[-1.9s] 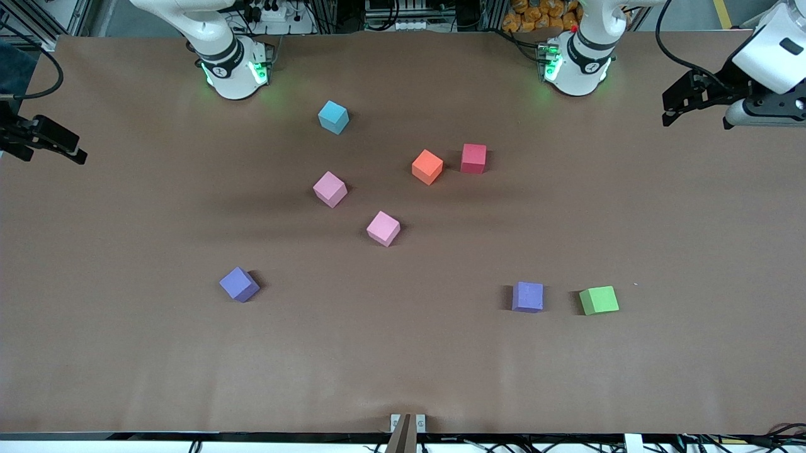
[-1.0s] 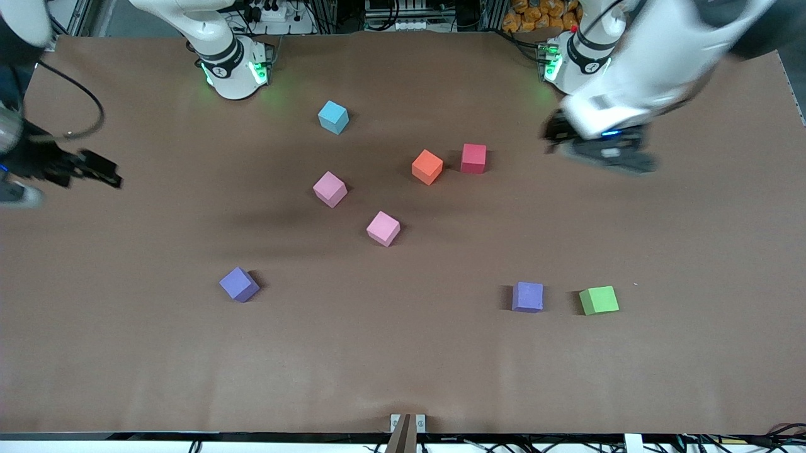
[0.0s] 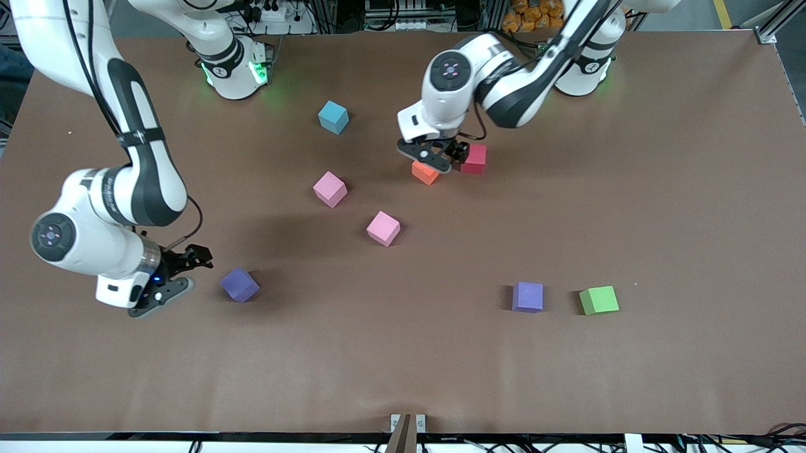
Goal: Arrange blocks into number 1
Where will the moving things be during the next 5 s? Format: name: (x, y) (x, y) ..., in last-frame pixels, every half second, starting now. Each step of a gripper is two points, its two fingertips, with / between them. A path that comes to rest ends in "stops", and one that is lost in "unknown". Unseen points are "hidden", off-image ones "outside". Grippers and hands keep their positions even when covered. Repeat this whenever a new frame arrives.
orange block: (427, 166) (427, 166) (427, 166) (427, 166) (426, 166) (412, 137) (405, 126) (403, 125) (401, 125) hidden (401, 125)
purple block: (239, 284) (239, 284) (239, 284) (239, 284) (239, 284) (239, 284) (239, 284) (240, 283) (240, 282) (244, 265) (261, 242)
robot's left gripper: (420, 145)/(451, 161) (412, 148)/(440, 162) (412, 159)/(440, 174) (413, 160)/(440, 175) (416, 167)/(434, 175) (403, 141)/(423, 144) (399, 128)/(418, 130) (389, 125)/(408, 126) (384, 131)/(412, 131) (401, 153)/(435, 152) (464, 172)/(499, 176)
robot's right gripper: (175, 285)/(208, 265) (213, 283)/(242, 264) (215, 290)/(243, 270) (218, 296)/(246, 276) (223, 296)/(251, 276) (228, 296)/(255, 276) (225, 297)/(252, 277) (226, 296)/(242, 283) (230, 291)/(248, 283) (229, 269)/(249, 267) (249, 242)/(269, 244)

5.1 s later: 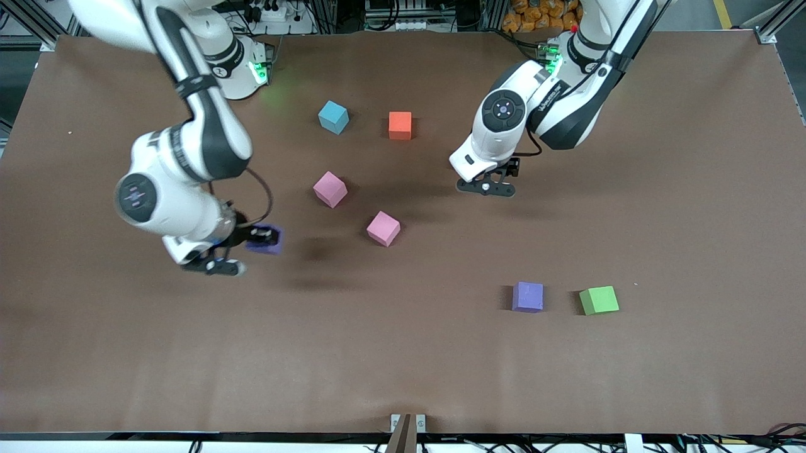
purple block: (263, 239) (313, 196) (358, 161) (382, 160) (391, 152) (397, 149) (399, 150) (399, 150) (399, 150) hidden hidden
robot's left gripper: (465, 172)/(500, 176) (469, 164)/(502, 168) (463, 160)/(495, 161) (460, 160)/(491, 160) (456, 159)/(487, 159) (458, 160)/(479, 159) (448, 168)/(469, 168) (428, 165)/(449, 165) (412, 161)/(433, 162) (395, 167)/(416, 170) (390, 172)/(410, 176)
robot's right gripper: (256, 238)/(276, 239) (315, 196)/(335, 198) (355, 156)/(374, 156) (373, 159)/(390, 159) (386, 149)/(404, 148) (387, 147)/(406, 146) (384, 148)/(412, 146) (371, 158)/(401, 156) (320, 173)/(353, 169) (288, 188)/(318, 194) (306, 187)/(328, 205)

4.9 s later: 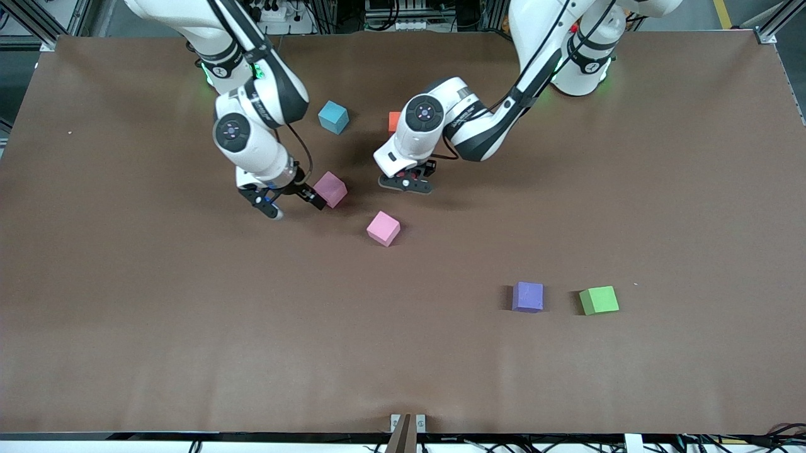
pink block: (330, 189) (330, 189) (330, 189) (329, 190) (327, 193) (326, 196) (306, 203) (287, 209) (285, 210) (283, 211) (277, 211)
robot's left gripper: (392, 172)/(412, 175) (386, 170)/(406, 174) (387, 170)/(406, 173) (386, 167)/(405, 169) (377, 162)/(407, 165) (374, 183)/(406, 190) (369, 206)/(400, 218) (368, 219)/(399, 231) (368, 221)/(398, 233) (366, 227)/(396, 239) (369, 227)/(388, 236)
robot's right gripper: (298, 188)/(322, 205) (308, 187)/(330, 205) (312, 184)/(334, 200) (318, 182)/(336, 194) (319, 186)/(333, 194) (314, 192)/(330, 198) (300, 196)/(317, 200) (275, 206)/(291, 211) (274, 206)/(290, 211) (273, 206)/(290, 212) (268, 207)/(284, 212)

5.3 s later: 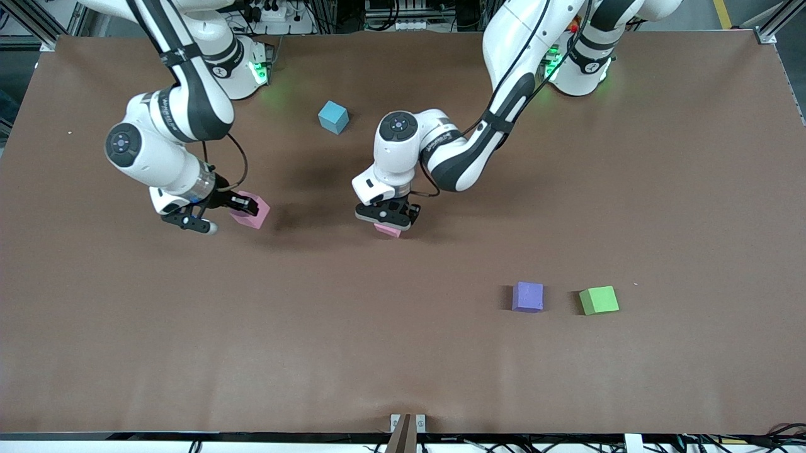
pink block: (251, 211) (253, 209) (263, 206) (273, 204) (281, 203) (289, 202) (294, 202) (294, 202) (305, 206) (335, 215) (366, 229)
pink block: (389, 223) (391, 206) (394, 198) (395, 195) (395, 193) stops
robot's left gripper: (378, 221)/(398, 227) (382, 203)/(403, 205) (381, 201)/(402, 201) (384, 199)/(404, 198) (383, 196)/(403, 196) (382, 195)/(403, 195) (382, 192)/(402, 192) (377, 191)/(407, 190) (375, 198)/(410, 197) (432, 218)/(473, 217) (534, 229)/(580, 231)
robot's right gripper: (240, 207)/(256, 212) (239, 207)/(255, 211) (253, 202)/(271, 205) (263, 200)/(280, 202) (272, 200)/(290, 202) (276, 200)/(293, 203) (283, 199)/(301, 202) (284, 199)/(301, 203) (285, 201)/(303, 204) (322, 212)/(340, 212) (356, 224)/(375, 223)

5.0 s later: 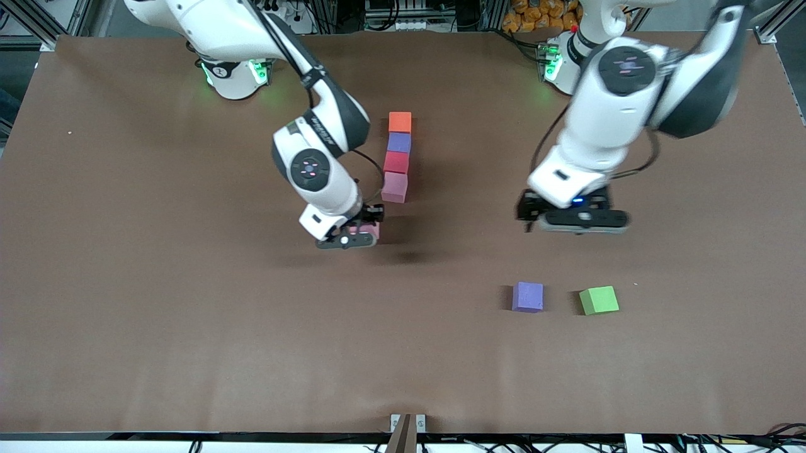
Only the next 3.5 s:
pink block: (364, 230) (389, 217) (394, 210) stops
robot's left gripper: (526, 230)/(573, 232) (596, 216)/(646, 218) (648, 183)/(699, 179) (691, 167)/(744, 167) (687, 163)/(741, 164) (684, 162)/(738, 163) (675, 159)/(730, 162) (672, 156)/(728, 160)
robot's right gripper: (353, 224)/(372, 222) (380, 214)/(399, 214) (382, 207)/(400, 207) (380, 202)/(409, 201) (348, 223)/(385, 221) (254, 246)/(297, 235) (125, 224)/(176, 220) (53, 175)/(106, 178)

